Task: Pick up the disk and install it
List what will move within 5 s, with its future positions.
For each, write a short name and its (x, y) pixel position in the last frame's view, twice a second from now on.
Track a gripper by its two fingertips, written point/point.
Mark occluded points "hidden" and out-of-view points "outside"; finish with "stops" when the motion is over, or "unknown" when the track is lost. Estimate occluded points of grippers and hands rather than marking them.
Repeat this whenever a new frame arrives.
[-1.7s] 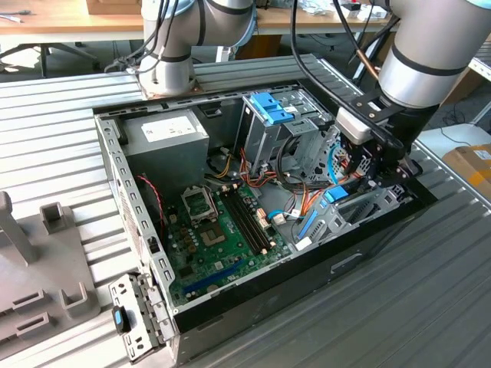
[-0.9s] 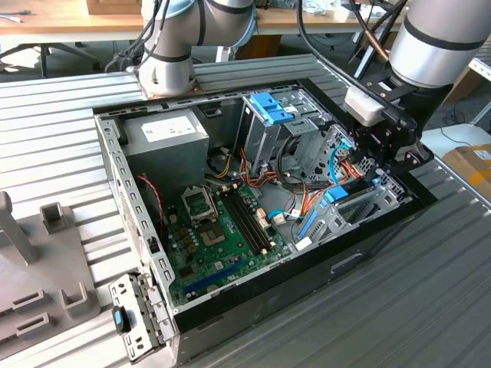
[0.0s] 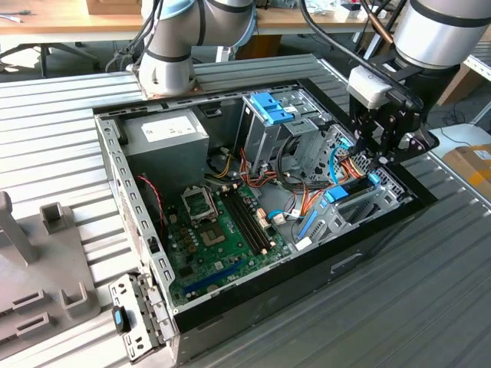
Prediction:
gripper: (369, 152)/(384, 166) (370, 149)/(384, 163) (370, 149)/(384, 163) (370, 149)/(384, 163) (369, 150)/(384, 164) (368, 150)/(382, 165) (368, 150)/(382, 165) (369, 151)/(383, 165) (369, 151)/(383, 165) (367, 150)/(381, 164) (362, 146)/(376, 161)

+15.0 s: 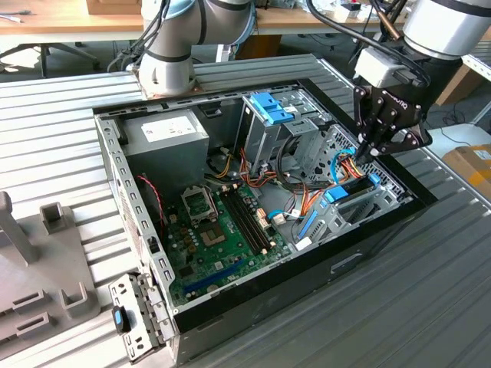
gripper: (369, 153)/(371, 156) (371, 159)/(374, 162) (371, 159)/(374, 162) (371, 159)/(374, 162) (370, 159)/(373, 162) (370, 161)/(372, 164) (370, 160)/(372, 163) (370, 160)/(372, 163) (371, 164)/(374, 167) stops

